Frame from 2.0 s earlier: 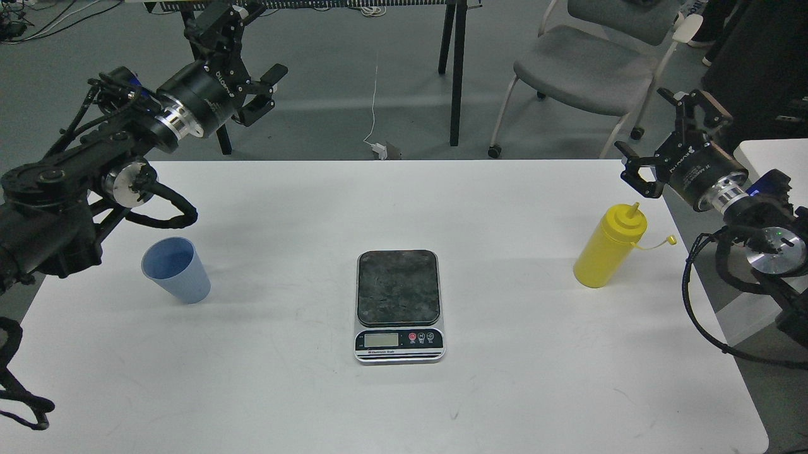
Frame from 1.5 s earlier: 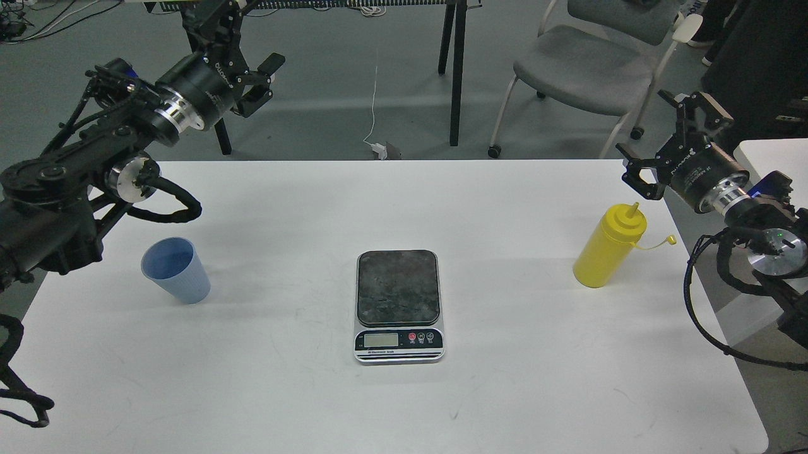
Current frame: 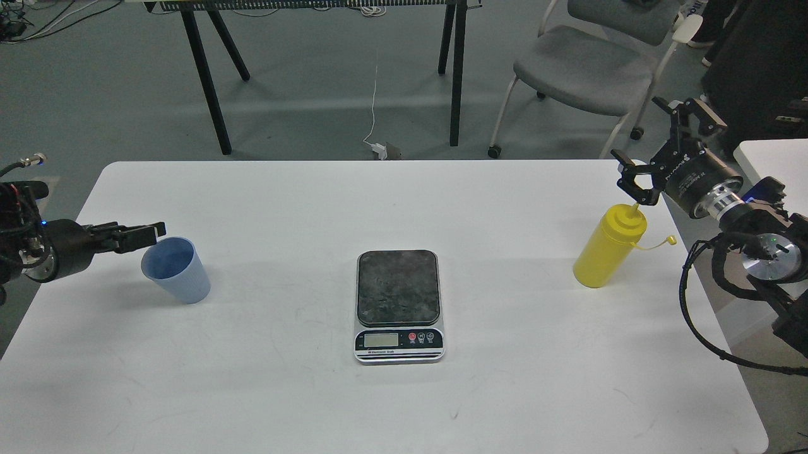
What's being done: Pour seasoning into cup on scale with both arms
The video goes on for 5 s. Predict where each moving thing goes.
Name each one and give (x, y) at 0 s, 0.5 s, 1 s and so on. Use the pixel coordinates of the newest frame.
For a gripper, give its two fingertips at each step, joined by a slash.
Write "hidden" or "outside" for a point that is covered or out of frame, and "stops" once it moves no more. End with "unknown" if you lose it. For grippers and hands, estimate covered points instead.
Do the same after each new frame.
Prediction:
blue plastic cup: (177, 270) (179, 270) (176, 272) (249, 252) (324, 231) (387, 236) (395, 240) (400, 249) (407, 260) stops
robot's left gripper: (167, 232)/(124, 231) (169, 259)/(132, 257) (154, 263)/(150, 262) (181, 229)/(178, 228) (308, 181)/(305, 180) (387, 217)/(384, 214) (390, 222)/(386, 219) (395, 233)/(390, 229) (404, 249)/(381, 231) (378, 42)/(353, 72) outside
robot's right gripper: (658, 99)/(618, 146) (657, 100)/(618, 147) (658, 99)/(618, 147) (660, 99)/(620, 147) (690, 112)/(646, 157) (692, 111)/(647, 156) (690, 112)/(646, 157) (688, 112)/(644, 157) (687, 113)/(643, 158) (721, 119)/(673, 162) (778, 243)/(719, 271)

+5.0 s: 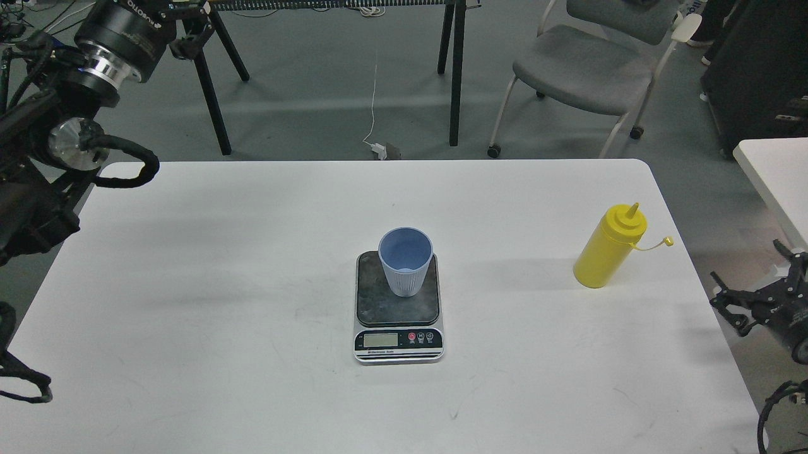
yellow squeeze bottle: (610, 246) (610, 246) (610, 244) (612, 237) (601, 214) (484, 152) (451, 111) (415, 148) (418, 144) (424, 140) (445, 124)
robot's left gripper: outside outside/(211, 24) outside/(209, 31) outside/(211, 34) outside/(202, 30) outside/(204, 30) outside/(209, 31) stops
robot's right gripper: (781, 239)/(722, 267) (678, 268)/(624, 288) (666, 230)/(612, 250) (632, 219)/(601, 230) (608, 185)/(591, 196) (463, 166)/(470, 176) (429, 139)/(443, 140) (401, 184)/(415, 180) (406, 183)/(420, 177) (408, 178)/(423, 173) (404, 175)/(419, 172)

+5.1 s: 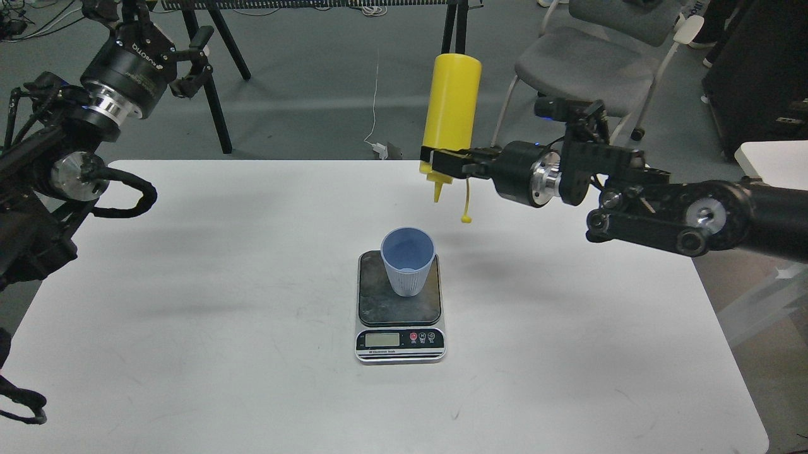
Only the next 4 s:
yellow squeeze bottle: (451, 120) (569, 152) (643, 194) (611, 239) (620, 259) (625, 260) stops
robot's right gripper: (429, 150)/(444, 150) (581, 118)/(563, 140) (669, 169)/(643, 179) (626, 213)/(602, 220) (640, 239)/(610, 247) (662, 255)/(605, 269) (749, 293)/(687, 309) outside (533, 39)/(497, 93)

